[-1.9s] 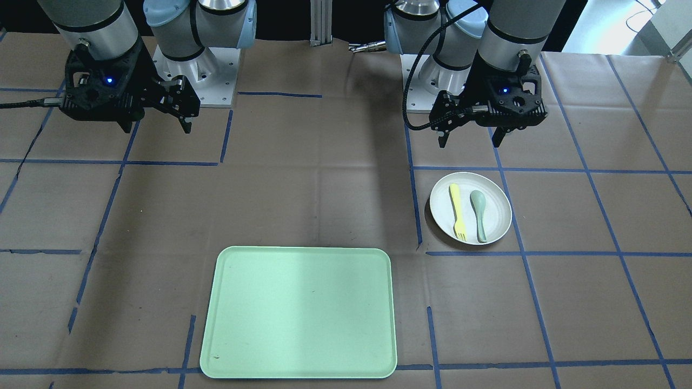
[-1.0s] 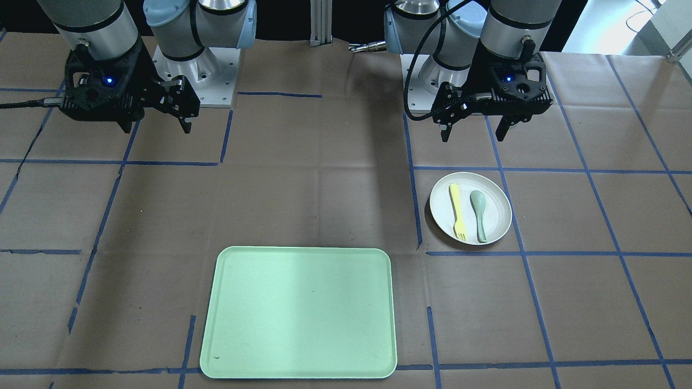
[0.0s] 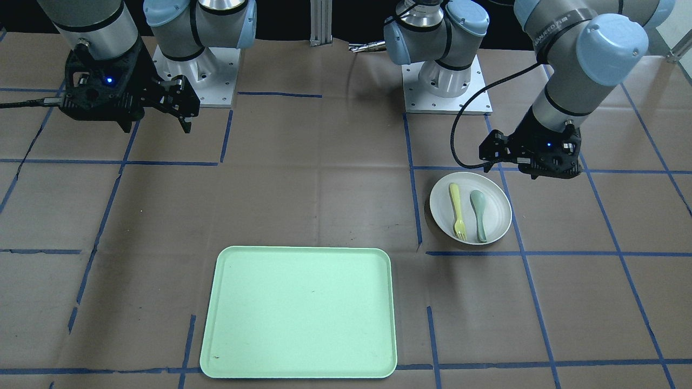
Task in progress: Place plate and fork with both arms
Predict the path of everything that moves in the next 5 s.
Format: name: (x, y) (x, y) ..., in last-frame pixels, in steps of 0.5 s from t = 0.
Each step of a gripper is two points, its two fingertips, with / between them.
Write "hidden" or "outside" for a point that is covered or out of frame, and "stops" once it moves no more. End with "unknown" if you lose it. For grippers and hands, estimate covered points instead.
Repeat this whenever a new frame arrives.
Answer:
white round plate: (470, 207) (470, 207) (470, 207) (470, 208) (469, 211) (468, 215) (457, 220) (437, 227) (385, 247) (334, 276) (304, 298)
yellow plastic fork: (457, 212) (457, 212) (457, 212) (457, 213) (457, 216) (456, 220) (445, 226) (425, 234) (374, 254) (323, 283) (293, 305)
grey-green spoon: (479, 214) (479, 214) (479, 214) (479, 214) (478, 216) (477, 218) (467, 223) (447, 230) (397, 250) (348, 279) (319, 301)
robot's left gripper: (529, 176)/(486, 169) (541, 210)/(503, 202) (527, 232)/(494, 221) (519, 227)/(489, 216) (508, 225)/(494, 220) (503, 223)/(501, 223) (504, 224)/(502, 223) (479, 232)/(478, 231) (423, 251)/(422, 250) (365, 287)/(363, 287) (351, 306)/(349, 305)

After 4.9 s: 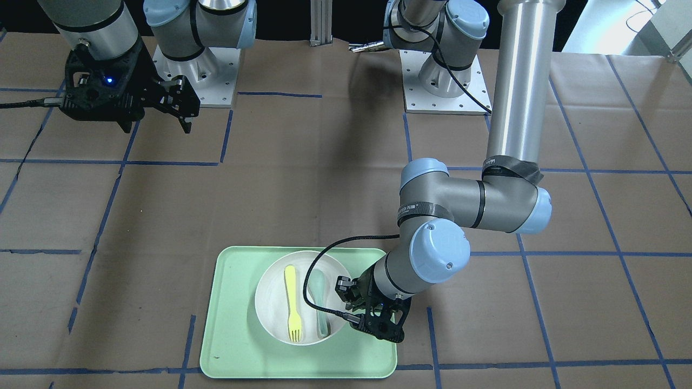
robot's left gripper: (351, 304)/(349, 303) (351, 313)/(347, 312) (375, 295)/(342, 286) (427, 206)/(378, 196) (453, 135)/(401, 125) (451, 129)/(402, 119) (451, 128)/(404, 119) (453, 128)/(406, 119) stops
robot's right gripper: (188, 131)/(133, 130) (188, 131)/(133, 130) (188, 131)/(133, 130) (189, 130)/(134, 130) (190, 141)/(134, 141) (221, 185)/(165, 185) (292, 242)/(240, 242) (313, 265)/(265, 266) (305, 286)/(262, 286) (298, 295)/(270, 295) (295, 297)/(277, 297)

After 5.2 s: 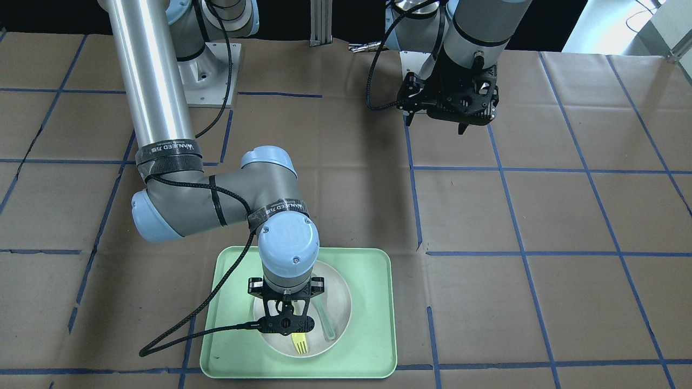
yellow plastic fork: (293, 316) (293, 316) (293, 316) (291, 317) (289, 319) (288, 319) (268, 313) (248, 308) (233, 306) (229, 311) (228, 314)
robot's left gripper: (458, 131)/(411, 123) (459, 132)/(411, 124) (461, 132)/(413, 125) (479, 127)/(431, 122) (492, 116)/(443, 114) stops
robot's right gripper: (295, 297)/(277, 297) (295, 298)/(277, 298) (297, 303)/(278, 303) (296, 304)/(279, 305) (293, 306)/(284, 306) (294, 306)/(285, 306) (293, 301)/(283, 301) (275, 291)/(265, 291) (239, 287)/(229, 286) (237, 297)/(228, 296) (237, 298)/(226, 296)

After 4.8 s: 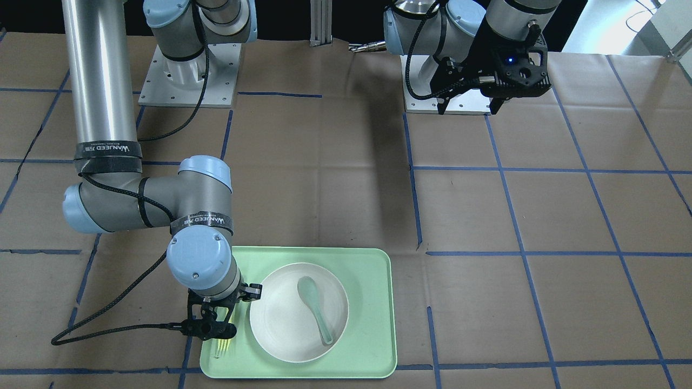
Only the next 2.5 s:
robot's right gripper: (237, 298)/(228, 297) (244, 298)/(213, 294) (234, 258)/(186, 255) (201, 198)/(149, 196) (188, 140)/(135, 136) (185, 135)/(130, 131)

